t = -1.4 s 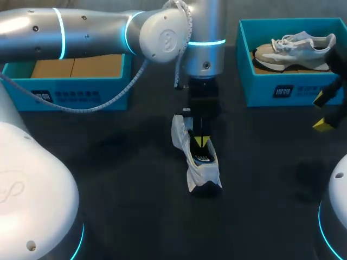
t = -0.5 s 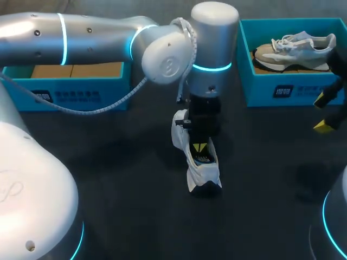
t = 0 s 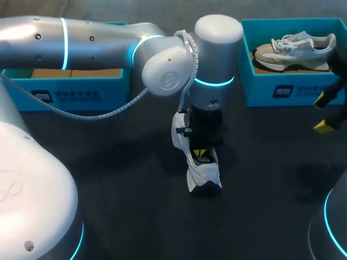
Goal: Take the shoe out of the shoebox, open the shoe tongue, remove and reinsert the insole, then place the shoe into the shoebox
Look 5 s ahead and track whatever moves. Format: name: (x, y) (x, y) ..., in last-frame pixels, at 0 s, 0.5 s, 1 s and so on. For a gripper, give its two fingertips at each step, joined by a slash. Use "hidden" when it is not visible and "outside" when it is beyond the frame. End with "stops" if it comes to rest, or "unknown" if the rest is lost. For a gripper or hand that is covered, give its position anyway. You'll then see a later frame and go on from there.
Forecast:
robot's left gripper: (198, 153)/(197, 153) (205, 152)/(205, 153) (206, 157)/(206, 157) (203, 167)/(203, 167) (202, 166)/(201, 166) (202, 170)/(201, 170) (202, 169)/(202, 169) (206, 169)/(205, 169) (206, 171)/(206, 171) (202, 158)/(202, 158) (200, 145)/(200, 145)

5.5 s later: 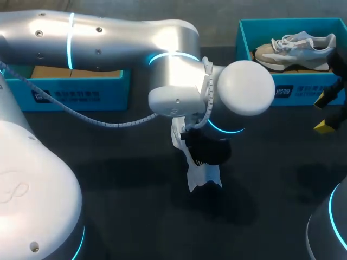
robot's left gripper: (207, 141)/(192, 144) (209, 142)/(182, 146) (206, 135)/(179, 138) (204, 126)/(177, 129) (195, 113)/(175, 115) (194, 120)/(183, 121) (197, 124)/(185, 125) (195, 122)/(183, 124) (197, 123)/(184, 125) (197, 123)/(187, 125) (199, 133)/(191, 135)

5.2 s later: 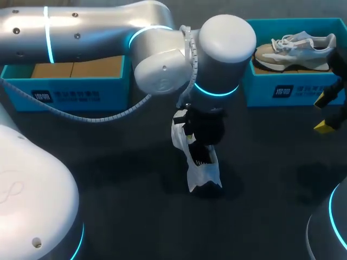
robot's left gripper: (199, 134)/(190, 135) (200, 135)/(192, 137) (199, 145)/(190, 148) (200, 142)/(189, 146) (202, 139)/(192, 144) (204, 131)/(184, 143) (203, 129)/(179, 144) (201, 126)/(187, 149) (197, 135)/(199, 162) (198, 153)/(205, 181) (204, 158)/(211, 185)

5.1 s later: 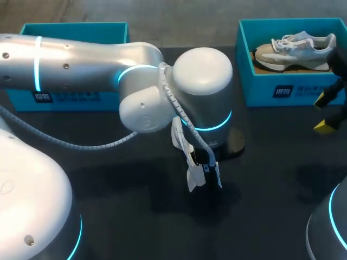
white sneaker with black logo: (196, 152) (195, 152) (195, 151) (194, 151) (187, 125) (180, 99) (178, 92) (177, 90) (172, 83) (153, 72) (117, 65)
robot's left gripper: (205, 160)/(212, 187) (206, 169)/(212, 192) (206, 173)/(212, 192) (205, 182)/(208, 190) (203, 164)/(205, 171) (199, 133)/(201, 140) (197, 124)/(200, 131) (197, 124)/(200, 131) (193, 122)/(195, 129) (168, 106)/(169, 112) (134, 95)/(135, 102)

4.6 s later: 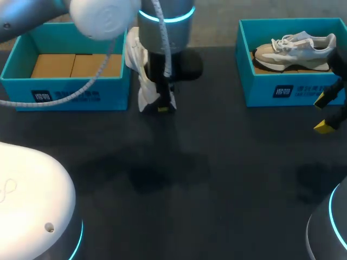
white sneaker with black logo: (149, 69) (110, 63) (71, 58) (48, 51) (29, 43) (13, 32) (11, 25) (15, 24) (30, 27) (44, 30) (51, 33)
robot's left gripper: (162, 103)/(164, 110) (125, 94)/(127, 99) (83, 82)/(84, 87) (44, 73)/(45, 78) (28, 67)/(28, 72) (15, 52)/(16, 57) (15, 47)/(16, 52) (11, 45)/(10, 50) (9, 42)/(5, 47) (9, 43)/(2, 45) (8, 44)/(1, 45)

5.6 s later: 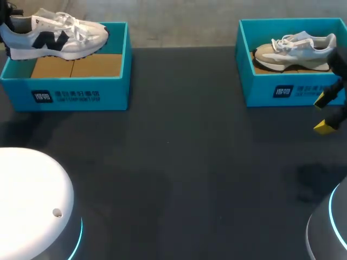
white sneaker with black logo: (55, 37) (57, 42) (59, 47) (62, 54) (66, 62) (69, 70) (69, 73) (69, 77) stops
robot's left gripper: (8, 40)/(0, 40) (3, 37)/outside (13, 43)/(6, 42) (22, 55)/(16, 55) (28, 67)/(22, 67) (30, 77)/(24, 77) (31, 85)/(25, 85) (32, 87)/(25, 86) (45, 78)/(20, 76) (37, 55)/(11, 57) (33, 36)/(5, 38)

